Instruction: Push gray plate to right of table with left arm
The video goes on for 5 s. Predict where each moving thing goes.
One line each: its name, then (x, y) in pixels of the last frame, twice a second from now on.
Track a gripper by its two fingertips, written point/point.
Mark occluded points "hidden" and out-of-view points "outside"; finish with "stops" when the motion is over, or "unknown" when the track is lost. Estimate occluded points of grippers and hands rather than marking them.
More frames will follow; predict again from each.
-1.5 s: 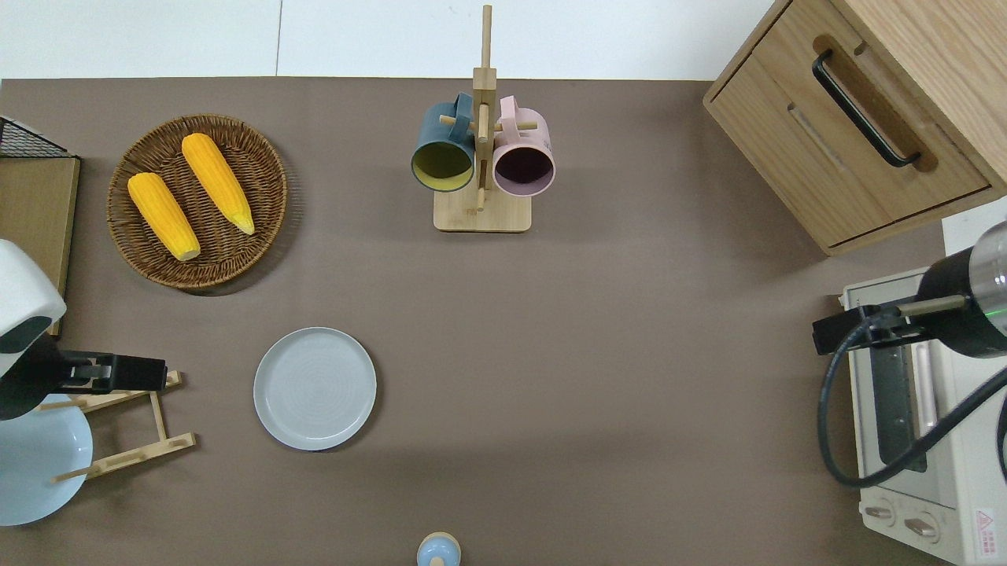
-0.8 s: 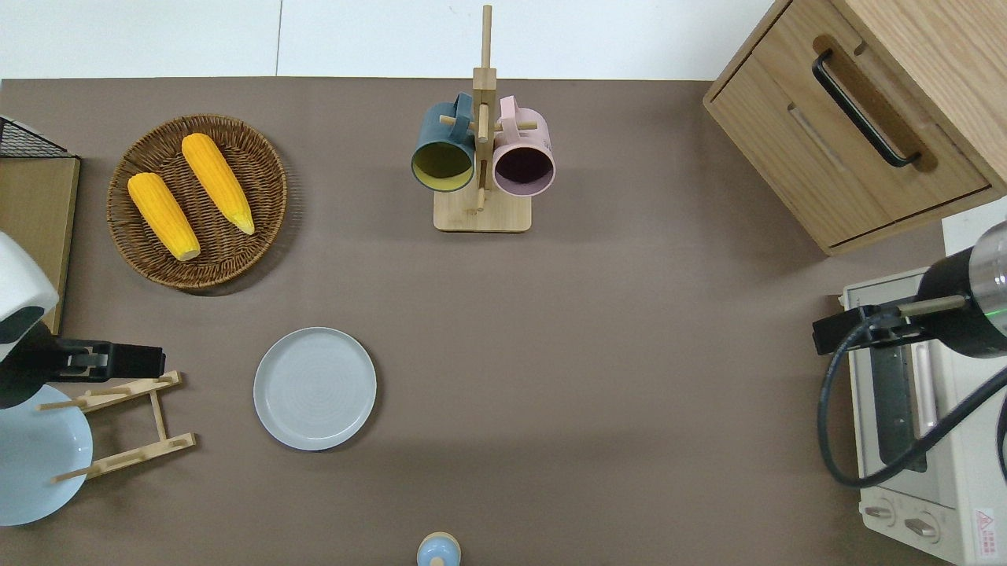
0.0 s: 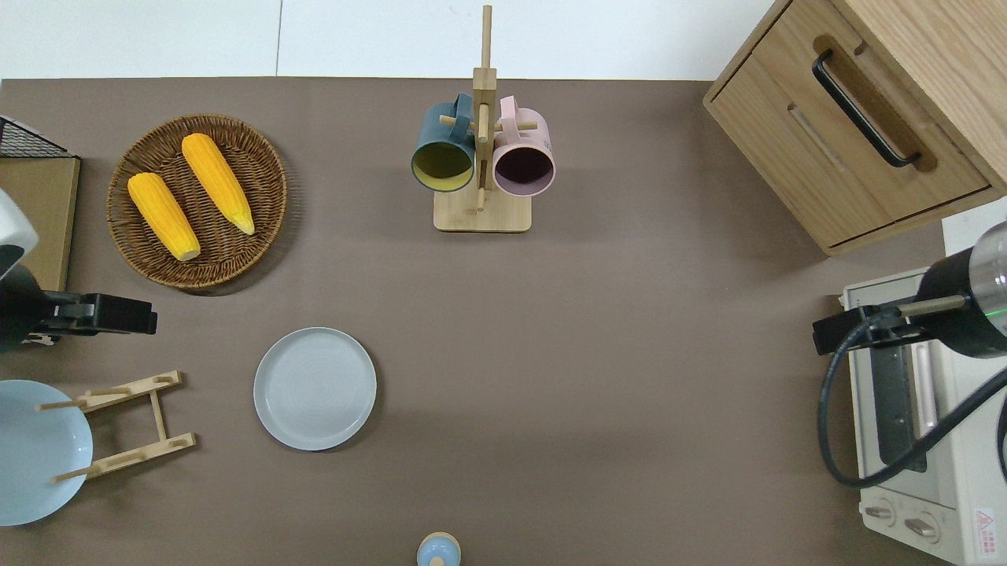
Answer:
gray plate: (315, 388) (315, 388) (315, 388) (315, 388) (315, 388) (315, 388) (315, 388) (322, 388) (341, 385) (399, 380) (462, 377)
robot's left gripper: (149, 324)/(63, 325) (167, 313)/(85, 313) (224, 335)/(152, 335) (245, 356)/(178, 356) (258, 367)/(196, 367) (276, 380)/(218, 381) (293, 388)/(240, 387) (271, 386)/(266, 386) (283, 386)/(282, 386) (344, 386)/(343, 386) (407, 386)/(406, 386)

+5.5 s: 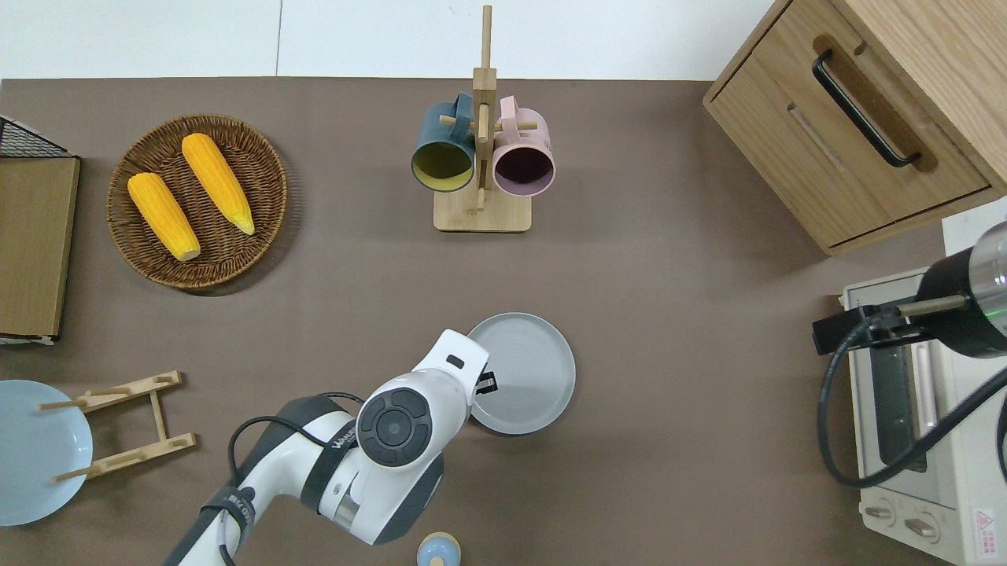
gray plate: (516, 373) (567, 377) (618, 381) (650, 382) stops
robot's left gripper: (461, 386)/(461, 386) (520, 396)/(520, 396) (574, 402)/(573, 403) (596, 400)/(594, 401) (616, 389)/(574, 404) (613, 382)/(560, 400) (567, 370)/(508, 385) (497, 371)/(430, 380) (407, 378)/(335, 381) (300, 385)/(225, 381) (216, 382)/(135, 370)

